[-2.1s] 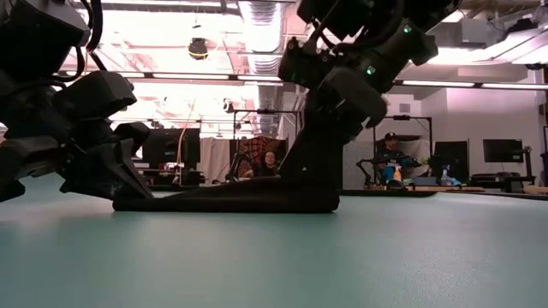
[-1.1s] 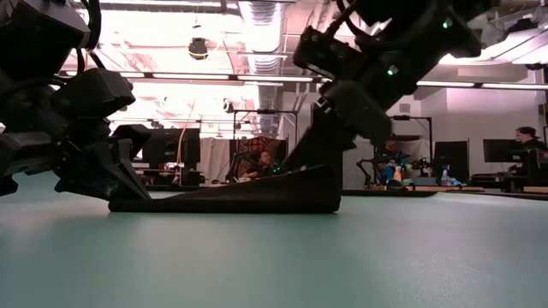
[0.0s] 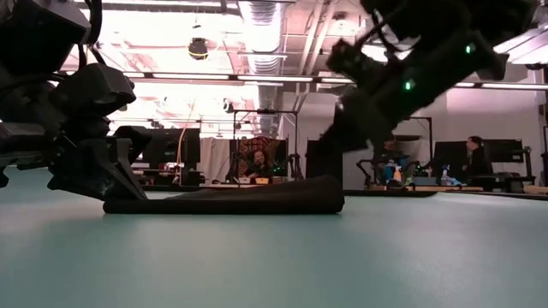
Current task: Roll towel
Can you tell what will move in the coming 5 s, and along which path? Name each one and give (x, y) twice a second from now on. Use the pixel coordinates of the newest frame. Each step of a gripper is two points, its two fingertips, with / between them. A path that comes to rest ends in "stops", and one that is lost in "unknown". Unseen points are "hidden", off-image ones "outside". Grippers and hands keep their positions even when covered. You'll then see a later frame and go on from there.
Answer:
left gripper: (140, 202)/(148, 200) (136, 202)/(144, 201) (131, 203)/(140, 201) stops
right gripper: (320, 152)/(316, 146) (314, 172)/(309, 167) (307, 192)/(303, 188) (302, 202)/(297, 198) (303, 171)/(297, 165) (305, 152)/(297, 143) (303, 181)/(297, 168) (302, 211)/(296, 192) (307, 215)/(303, 197) (315, 214)/(312, 197) (322, 213)/(320, 198)

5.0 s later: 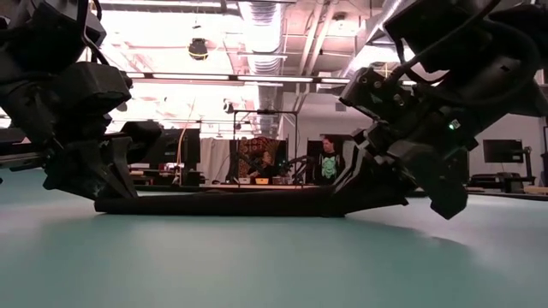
black towel: (223, 204) (216, 201) (209, 198) (204, 195) (204, 192) (213, 183) (221, 194) (228, 198) (235, 201) stops
left gripper: (129, 201)/(138, 198) (132, 200)/(144, 196) (135, 198)/(149, 194) (136, 197)/(153, 192) (128, 195)/(145, 190) (135, 149)/(145, 141) (141, 132)/(147, 128) (147, 159)/(152, 156) (152, 194)/(159, 191) (156, 199)/(163, 196) (160, 196)/(167, 192)
right gripper: (322, 213)/(320, 198) (312, 206)/(309, 192) (301, 198)/(298, 186) (295, 194)/(291, 184) (305, 202)/(300, 195) (313, 204)/(306, 197) (314, 204)/(307, 198) (315, 205)/(307, 198) (317, 206)/(308, 198) (313, 201)/(305, 192) (308, 194)/(302, 185)

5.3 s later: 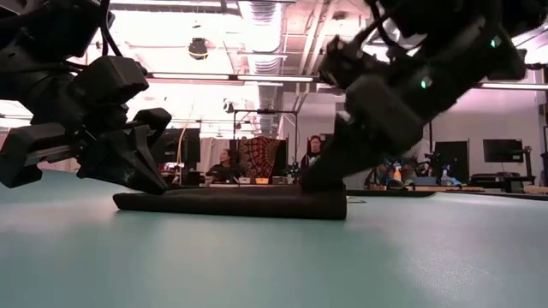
black towel: (235, 203) (241, 204) (247, 206) (258, 205) (260, 205) (259, 205) (259, 204) (259, 202) (259, 201) (259, 201) (274, 202)
left gripper: (162, 194)/(169, 190) (169, 196)/(176, 192) (176, 198)/(184, 195) (186, 201)/(194, 198) (188, 202)/(196, 198) (188, 202)/(196, 198) (188, 201)/(195, 197) (187, 199)/(195, 196) (190, 196)/(198, 192) (208, 186)/(216, 180) (202, 193)/(213, 191)
right gripper: (306, 190)/(300, 181) (314, 201)/(308, 195) (322, 212)/(317, 208) (321, 152)/(315, 146) (332, 179)/(322, 164) (343, 218)/(331, 194) (347, 216)/(338, 196) (350, 214)/(344, 197) (353, 213)/(350, 198) (355, 213)/(352, 198) (375, 211)/(370, 196)

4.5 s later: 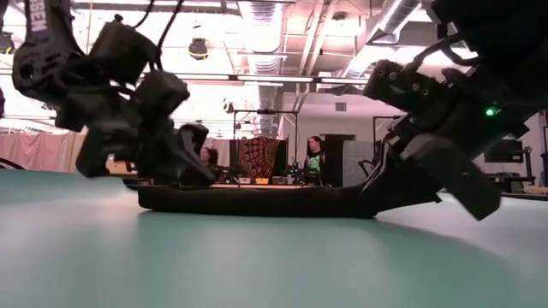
black towel: (259, 201) (274, 202) (278, 198) (276, 191) (279, 187) (279, 187) (291, 189) stops
left gripper: (208, 186)/(216, 180) (202, 193)/(213, 191) (196, 192)/(208, 190) (185, 192)/(201, 190) (181, 192)/(197, 190) (180, 192)/(196, 190) (211, 166)/(220, 161) (193, 145)/(200, 139) (202, 154)/(208, 148) (211, 163)/(217, 157) (217, 174)/(223, 168)
right gripper: (355, 213)/(352, 198) (375, 211)/(370, 196) (378, 202)/(374, 191) (372, 194)/(368, 185) (377, 195)/(373, 187) (377, 200)/(372, 192) (383, 204)/(376, 196) stops

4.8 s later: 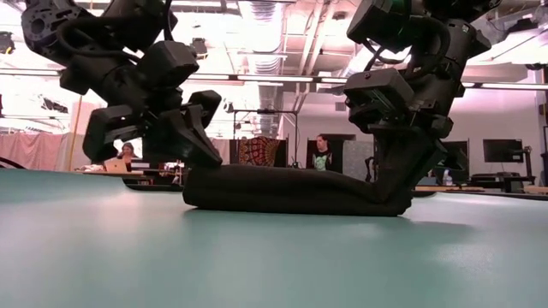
black towel: (291, 191) (293, 192) (295, 192) (297, 192) (301, 196) (293, 197) (299, 197) (304, 197) (308, 197) (303, 200) (301, 202)
left gripper: (216, 169)/(223, 163) (218, 181)/(224, 176) (222, 188)/(228, 183) (236, 175)/(242, 170) (232, 188)/(239, 183) (220, 196)/(228, 192) (219, 197)/(227, 194) (218, 197)/(226, 195) (218, 198)/(225, 195) (218, 197)/(226, 195) (234, 169)/(241, 166)
right gripper: (383, 204)/(376, 196) (384, 204)/(377, 196) (385, 204)/(378, 196) (385, 204)/(378, 196) (384, 204)/(378, 196) (370, 198)/(363, 190) (371, 194)/(363, 187) (372, 191)/(364, 184) (365, 150)/(357, 139) (360, 169)/(354, 159) (366, 203)/(361, 197)

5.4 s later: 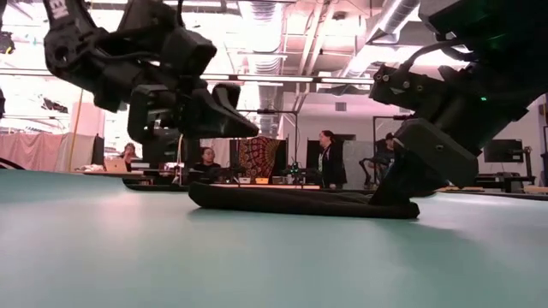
black towel: (302, 202) (305, 203) (305, 203) (305, 203) (306, 202) (306, 201) (305, 202) (302, 203) (301, 202) (306, 200) (315, 198)
left gripper: (253, 136)/(259, 131) (249, 193)/(257, 190) (249, 197)/(257, 195) (250, 198)/(258, 196) (249, 198)/(257, 196) (248, 198)/(256, 195) (247, 198)/(255, 195) (247, 198)/(254, 195) (245, 196)/(253, 194) (243, 194)/(250, 192) (240, 192)/(247, 188)
right gripper: (373, 207)/(368, 203) (371, 201)/(364, 193) (376, 205)/(368, 192) (382, 209)/(373, 192) (391, 199)/(382, 179) (389, 171)/(376, 156) (380, 177)/(368, 166) (367, 208)/(358, 196) (366, 209)/(360, 198) (371, 207)/(366, 197) (378, 205)/(374, 195)

